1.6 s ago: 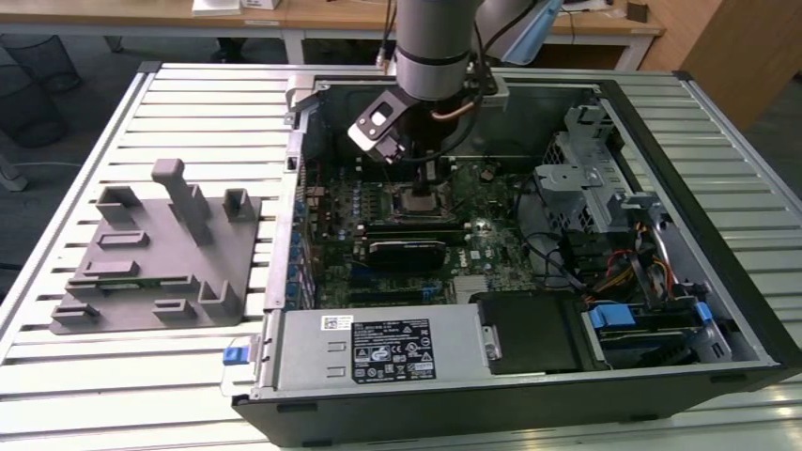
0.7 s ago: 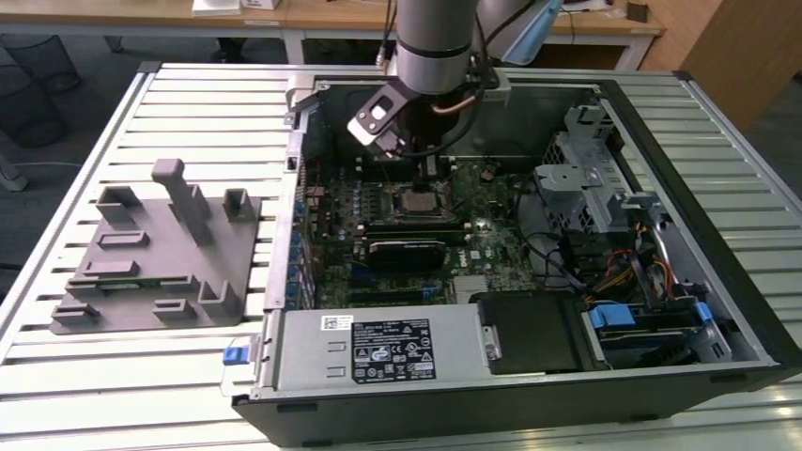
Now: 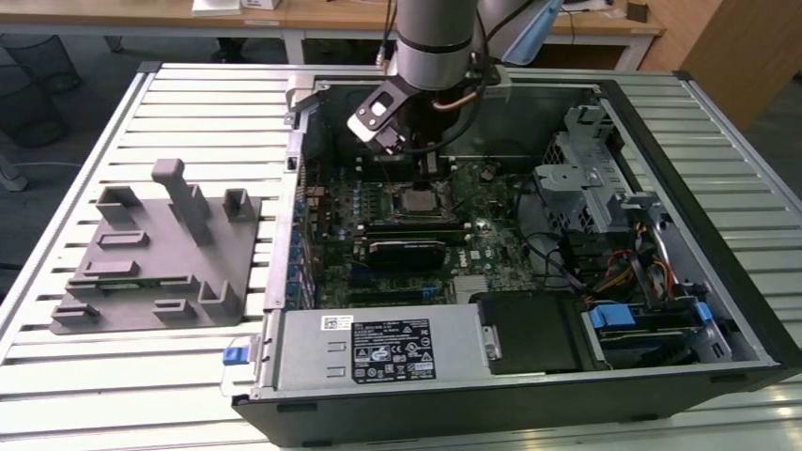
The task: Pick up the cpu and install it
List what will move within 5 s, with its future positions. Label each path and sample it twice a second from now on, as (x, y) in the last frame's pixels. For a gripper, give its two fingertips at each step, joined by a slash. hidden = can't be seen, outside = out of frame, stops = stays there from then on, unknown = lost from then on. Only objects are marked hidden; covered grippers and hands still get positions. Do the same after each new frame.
gripper: (420, 193)/(420, 192) (420, 192)/(420, 192) (420, 191)/(420, 191) (420, 189)/(420, 188) (421, 187)/(421, 186) (421, 183)/(421, 183) (422, 179)/(422, 179) (422, 173)/(422, 173) (423, 171)/(423, 171) stops

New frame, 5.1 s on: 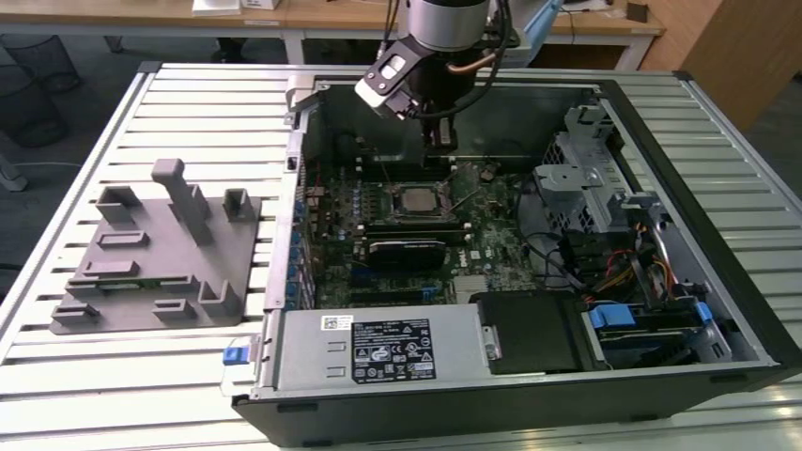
gripper: (430, 171)/(430, 171) (430, 171)/(430, 171) (431, 171)/(431, 171) (437, 171)/(437, 171) (439, 172)/(439, 171) (440, 172)/(440, 171) stops

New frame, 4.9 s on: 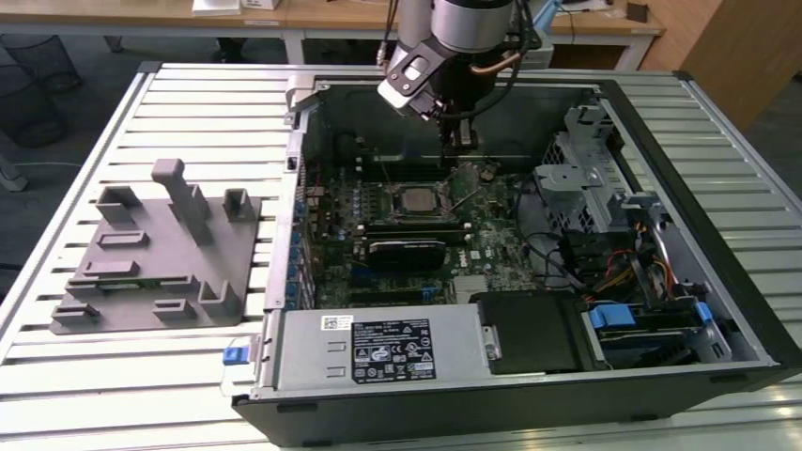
gripper: (446, 171)/(446, 171) (447, 171)/(447, 171) (448, 171)/(448, 171) (451, 171)/(451, 171) (453, 171)/(453, 171) (456, 171)/(456, 171) (458, 171)/(458, 171) (460, 171)/(459, 171) (462, 171)/(462, 171) (467, 171)/(467, 171) (469, 173)/(469, 173)

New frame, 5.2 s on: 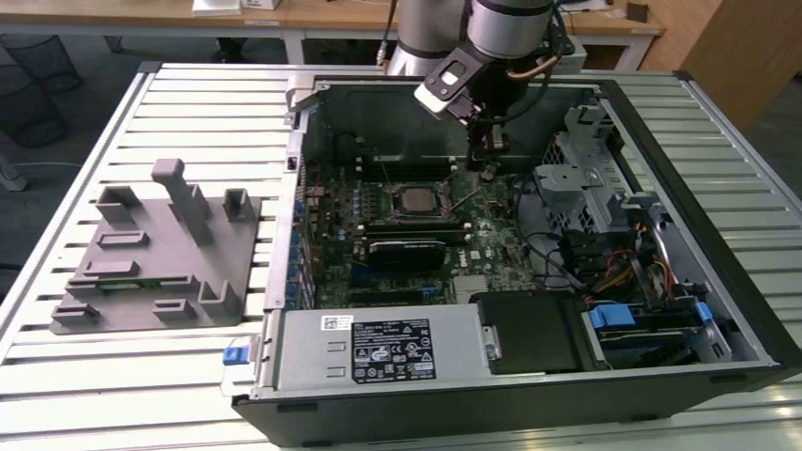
gripper: (472, 174)/(472, 173) (478, 175)/(478, 175) (483, 175)/(483, 175) (487, 177)/(487, 177) (487, 181)/(487, 181) (483, 184)/(483, 184) (480, 185)/(480, 184) (480, 185)/(480, 184) (477, 185)/(477, 184) stops

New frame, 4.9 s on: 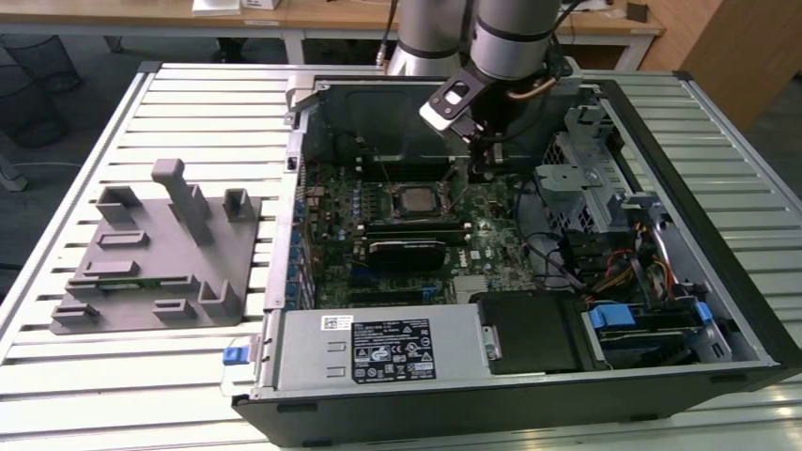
metal CPU socket lever: (459, 197) (456, 196) (454, 195) (451, 194) (447, 194) (445, 194) (442, 194) (438, 195) stops
gripper: (472, 185)/(472, 185) (468, 185)/(468, 185) (464, 185)/(463, 185) (458, 185)/(458, 185) (452, 186)/(452, 185) (448, 186)/(448, 185) (444, 186)/(444, 186) (436, 186)/(436, 186) (426, 188)/(426, 187) stops

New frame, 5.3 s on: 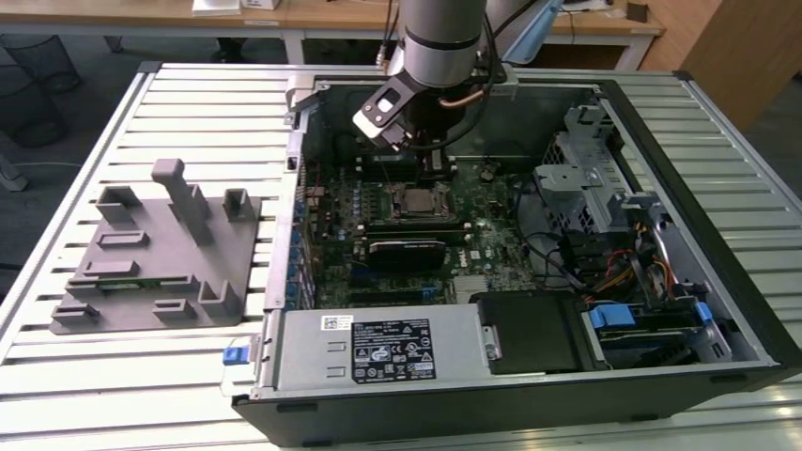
gripper: (423, 191)/(423, 190) (422, 191)/(422, 190) (420, 191)/(420, 191) (416, 192)/(416, 192) (415, 193)/(415, 193) (414, 194)/(414, 194) (412, 197)/(412, 197) (408, 200)/(408, 200) stops

